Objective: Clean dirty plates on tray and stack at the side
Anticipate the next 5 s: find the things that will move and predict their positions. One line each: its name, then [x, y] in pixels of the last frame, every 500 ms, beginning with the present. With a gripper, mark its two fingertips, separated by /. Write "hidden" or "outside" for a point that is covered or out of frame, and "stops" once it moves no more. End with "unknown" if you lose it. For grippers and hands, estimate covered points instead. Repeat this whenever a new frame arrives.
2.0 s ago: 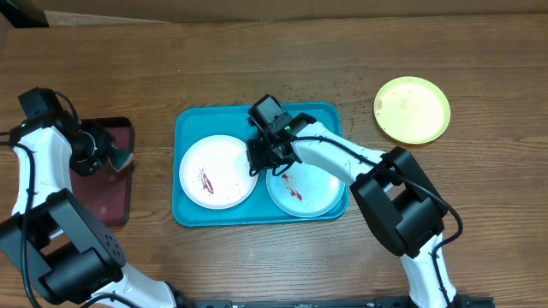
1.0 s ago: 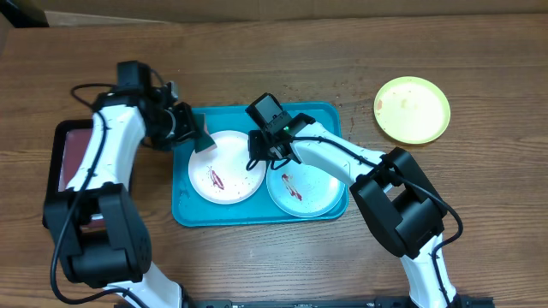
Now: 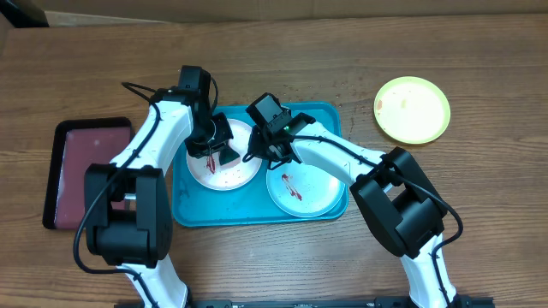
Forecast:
green and pink sponge: [228, 153] [229, 160] [200, 163] [227, 137] [227, 150] [197, 157] [186, 154] [176, 151] [151, 155] [103, 169] [83, 176]
white plate: [224, 155] [223, 157] [219, 157] [220, 153] [220, 154] [221, 154] [222, 155] [222, 157] [219, 150] [211, 130] [204, 117]
robot's left gripper: [222, 146]/[223, 146] [219, 157]/[220, 157] [181, 156]/[181, 156] [227, 125]/[227, 125] [213, 148]/[213, 148] [192, 149]/[192, 149] [231, 159]/[231, 159] [190, 170]/[190, 170] [125, 139]/[125, 139] [84, 168]/[85, 168] [75, 175]/[75, 174]
robot's right gripper: [260, 149]/[264, 150] [260, 150]/[263, 151] [257, 153]/[260, 154] [259, 152]/[262, 153] [259, 153]/[262, 153] [259, 153]/[262, 153] [259, 152]/[262, 152] [259, 152]/[262, 152] [255, 140]/[255, 140] [242, 97]/[242, 97] [213, 102]/[213, 102]

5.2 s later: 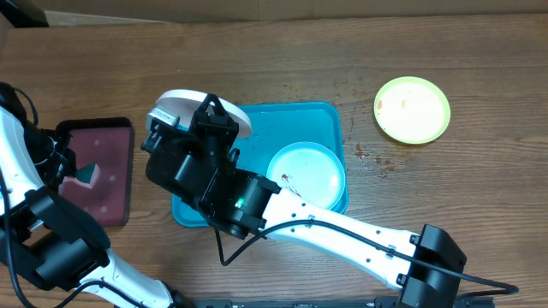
green and pink sponge: [83, 176] [83, 176] [83, 176] [83, 176] [83, 176] [83, 176] [83, 176] [83, 176] [83, 176] [110, 166] [179, 140]
white plate: [202, 114] [297, 94] [401, 81] [416, 105] [414, 107] stops
light blue plate: [306, 180] [306, 180] [306, 180] [306, 180] [306, 180] [305, 180] [302, 180] [293, 180] [284, 181] [275, 178] [263, 168]
robot's left gripper: [75, 175]/[75, 174] [75, 175]/[75, 174] [75, 174]/[75, 174] [74, 174]/[75, 174] [74, 174]/[74, 173] [74, 174]/[74, 173] [74, 174]/[74, 173] [74, 174]/[74, 173] [74, 174]/[74, 173] [79, 167]/[79, 167] [154, 123]/[154, 123]
robot's right gripper: [217, 100]/[217, 100] [326, 81]/[326, 81] [463, 108]/[463, 108] [424, 115]/[441, 129] [317, 141]/[338, 138] [315, 154]/[331, 144] [313, 168]/[330, 157] [319, 168]/[329, 167] [310, 180]/[321, 179] [301, 172]/[301, 172] [291, 163]/[291, 163]

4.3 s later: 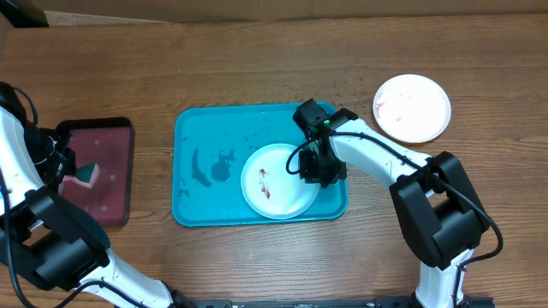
green and pink sponge: [83, 176] [152, 150] [220, 124] [244, 146] [263, 164] [255, 167] [231, 172] [260, 162] [235, 169] [179, 150] [103, 157]
light blue plate: [280, 181] [268, 172] [255, 163] [256, 162] [256, 162] [255, 162] [250, 164] [255, 161] [252, 162] [255, 159] [231, 120]
robot's left gripper: [74, 174]/[75, 173] [116, 138]/[117, 138] [214, 114]/[214, 114] [259, 140]/[259, 140] [261, 158]/[261, 158] [248, 166]/[248, 166] [215, 158]/[215, 158] [264, 142]/[264, 142] [228, 165]/[228, 165] [161, 141]/[161, 140] [91, 148]/[91, 148]
robot's right gripper: [312, 181]/[318, 181] [291, 164]/[291, 164] [292, 161]/[292, 161] [292, 160]/[292, 160] [294, 159]/[294, 159] [289, 162]/[289, 162] [289, 162]/[289, 162] [294, 158]/[294, 158] [294, 158]/[294, 158] [293, 156]/[293, 156] [267, 100]/[267, 100]

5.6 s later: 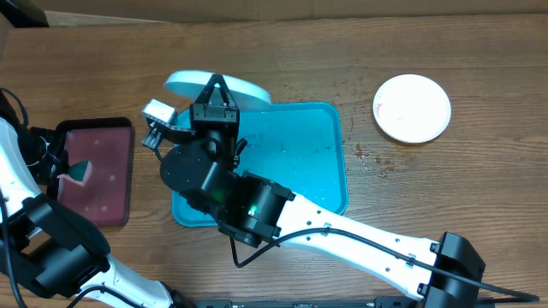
light blue plate: [218, 90] [260, 131] [261, 109] [306, 90] [350, 70] [377, 72] [393, 88] [408, 105] [412, 108] stops
robot's left gripper: [67, 171]/[67, 171] [71, 173]/[71, 173] [70, 167]/[70, 167] [74, 166]/[76, 161] [71, 177]/[89, 139] [64, 159]/[82, 120] stops
robot's right gripper: [223, 81]/[223, 81] [271, 107]/[271, 107] [296, 94]/[296, 94] [370, 77]/[370, 77] [378, 80]/[378, 80] [449, 92]/[449, 92] [450, 112]/[452, 114] [417, 115]/[448, 142] [427, 153]/[468, 178] [425, 180]/[468, 207] [428, 176]/[471, 200]

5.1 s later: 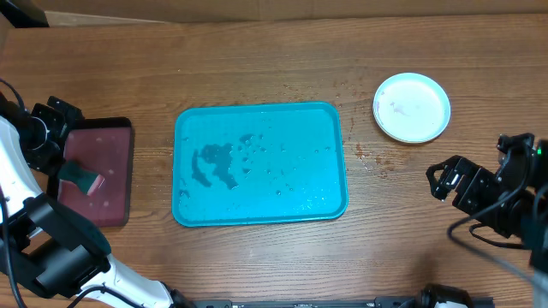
robot's left gripper: [65, 158]/[83, 119] [65, 158]/[83, 119] [66, 158]/[83, 119] [66, 158]/[83, 119] [65, 158]/[83, 119] [65, 158]/[83, 119] [72, 174]/[92, 135] [95, 177]/[124, 143] [142, 164]/[182, 152] [146, 178]/[186, 168] [155, 183]/[198, 179]
robot's right gripper: [428, 170]/[471, 191] [401, 177]/[444, 170] [394, 176]/[437, 162] [400, 173]/[444, 168] [406, 172]/[451, 172] stops

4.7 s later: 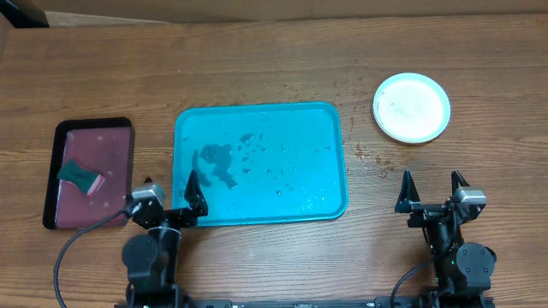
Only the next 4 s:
robot's left gripper: [151, 179]/[192, 172] [155, 181]/[199, 179] stops

